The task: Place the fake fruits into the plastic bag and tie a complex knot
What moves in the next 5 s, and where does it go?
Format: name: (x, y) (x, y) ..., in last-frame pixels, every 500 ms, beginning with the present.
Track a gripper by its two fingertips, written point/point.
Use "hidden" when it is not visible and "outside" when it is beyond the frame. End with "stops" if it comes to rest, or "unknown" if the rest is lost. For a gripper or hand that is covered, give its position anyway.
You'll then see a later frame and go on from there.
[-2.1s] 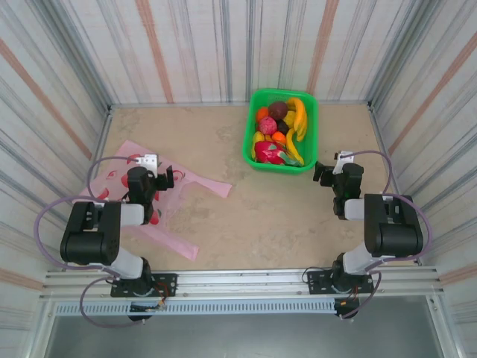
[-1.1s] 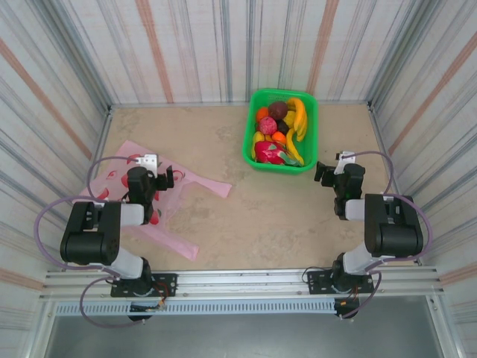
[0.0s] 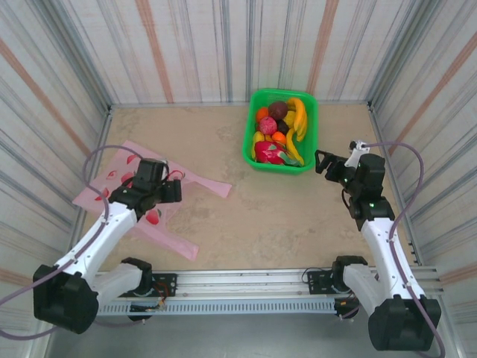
pink plastic bag: (142, 198) (142, 198) (140, 198) (142, 192) (164, 173) (185, 182) (187, 184) (190, 179) (202, 179) (208, 186) (211, 185)
robot's left gripper: (154, 189)/(178, 188) (156, 195)/(178, 197) (159, 194)/(171, 196) (164, 184)/(164, 184) (162, 157)/(162, 157) (178, 158)/(178, 158) (181, 158)/(181, 158) (162, 144)/(162, 144) (183, 156)/(195, 155) (198, 169)/(216, 166) (214, 184)/(233, 179)
robot's right gripper: (316, 152)/(339, 159) (315, 154)/(337, 161) (314, 154)/(336, 161) (310, 155)/(332, 161) (263, 174)/(280, 170) (213, 168)/(230, 162) (210, 156)/(219, 155) (237, 161)/(237, 161) stops

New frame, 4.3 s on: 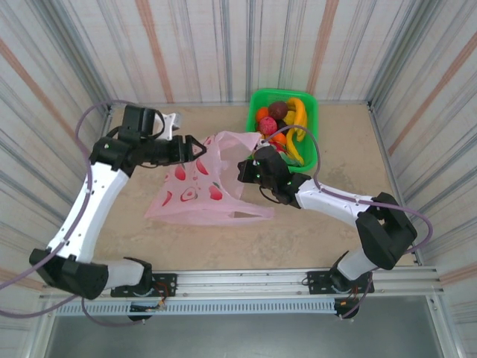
pink plastic bag: (207, 186) (210, 185) (213, 185) (212, 184) (207, 183) (206, 182) (208, 178) (205, 174) stops
robot's left gripper: (188, 154)/(205, 151) (209, 185)/(228, 182) (216, 178)/(233, 173) (213, 172)/(215, 172) (186, 161)/(186, 161) (192, 169)/(192, 169) (195, 160)/(195, 160) (189, 154)/(189, 154) (187, 152)/(187, 152) stops
robot's right gripper: (239, 165)/(239, 165) (238, 166)/(238, 166) (238, 165)/(238, 165) (238, 165)/(238, 165) (247, 164)/(247, 164) (240, 163)/(248, 164) (250, 170)/(267, 167) (281, 157)/(302, 155) (267, 154)/(287, 142) (260, 157)/(277, 142) (262, 160)/(277, 144)

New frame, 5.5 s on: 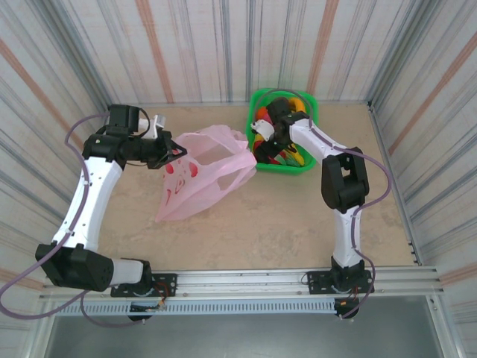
pink plastic bag: (204, 171) (204, 171) (206, 171) (209, 170) (209, 171) (208, 170) (208, 169) (210, 167) (211, 165) stops
red dragon fruit: (272, 153) (279, 147) (288, 130) (294, 135) (268, 170) (242, 154) (238, 144) (227, 135) (222, 130) (223, 126) (225, 120)
robot's left gripper: (186, 153)/(186, 153) (186, 153)/(186, 153) (188, 153)/(188, 153) (190, 152)/(190, 152) (191, 152)/(191, 152) (195, 157)/(195, 157) (197, 162)/(197, 162) (199, 161)/(199, 161) (202, 155)/(202, 155) stops
robot's right gripper: (259, 160)/(274, 145) (264, 154)/(279, 142) (279, 131)/(298, 123) (288, 136)/(309, 128) (260, 180)/(276, 167) (235, 167)/(250, 150) (235, 158)/(250, 139) (226, 147)/(240, 127) (216, 142)/(228, 123) (221, 137)/(234, 116) (222, 133)/(235, 111)

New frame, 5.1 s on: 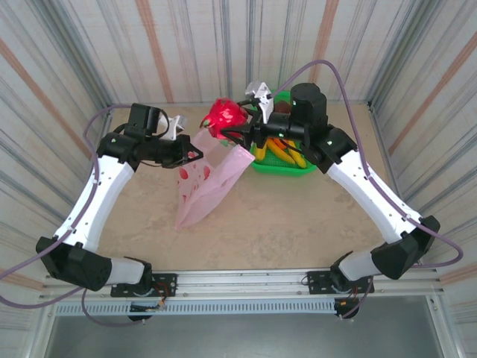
pink plastic bag: (212, 163) (221, 171) (210, 166) (203, 175) (192, 172) (199, 170) (205, 171) (214, 183) (214, 187) (225, 187) (232, 186)
red dragon fruit: (225, 119) (220, 128) (233, 152) (242, 153) (237, 165) (238, 171) (240, 175) (246, 168) (240, 164) (236, 161) (235, 161)
robot's left gripper: (202, 156)/(202, 156) (206, 154)/(206, 154) (209, 150)/(209, 150) (211, 152)/(211, 151) (222, 155)/(222, 155) (223, 152)/(223, 152) (226, 157)/(226, 157) (217, 158)/(217, 158) (226, 164)/(226, 164) (236, 164)/(236, 164) (244, 162)/(245, 162)
robot's right gripper: (222, 131)/(235, 108) (218, 139)/(229, 117) (231, 159)/(244, 143) (237, 160)/(252, 146) (230, 174)/(243, 158) (234, 182)/(247, 167) (235, 183)/(249, 170) (240, 182)/(255, 168) (232, 183)/(247, 173) (231, 160)/(245, 154) (233, 164)/(248, 161)

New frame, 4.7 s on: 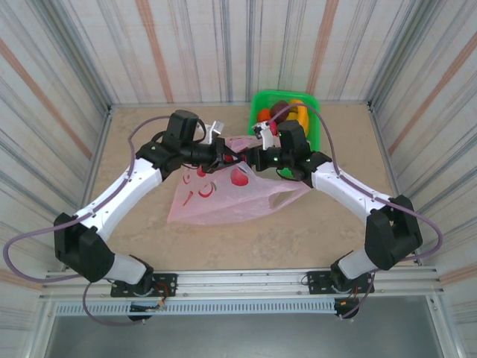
pink plastic bag: (233, 186) (231, 186) (228, 183) (226, 180) (224, 180) stops
red dragon fruit: (235, 160) (235, 162) (231, 180) (230, 186) (228, 186) (226, 187) stops
robot's left gripper: (241, 160)/(241, 160) (243, 163)/(243, 163) (225, 156)/(225, 156) (215, 157)/(215, 156) (211, 159)/(212, 159) (212, 160)/(213, 160) (208, 160)/(208, 160) (204, 155)/(204, 155) stops
robot's right gripper: (230, 160)/(245, 155) (233, 166)/(249, 163) (228, 165)/(245, 160) (231, 163)/(247, 157) (226, 161)/(238, 157) (207, 194)/(218, 189) (238, 139)/(255, 134) (271, 146)/(288, 147) (272, 141)/(287, 140) (273, 142)/(288, 140) (276, 141)/(287, 140)

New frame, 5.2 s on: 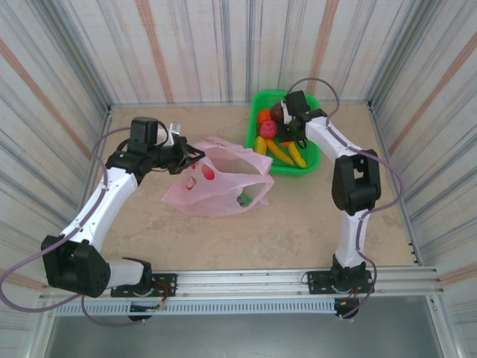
small orange: (285, 138) (272, 141) (241, 157) (224, 166) (224, 163) hidden hidden hidden hidden hidden hidden
robot's right gripper: (279, 136)/(289, 135) (282, 130)/(293, 129) (225, 164)/(234, 159) (220, 165)/(230, 160) (216, 165)/(225, 160) (202, 181)/(214, 173) (203, 181)/(217, 173) (212, 170)/(230, 161) (210, 168)/(227, 158) (191, 186)/(206, 175) (192, 173)/(209, 160)

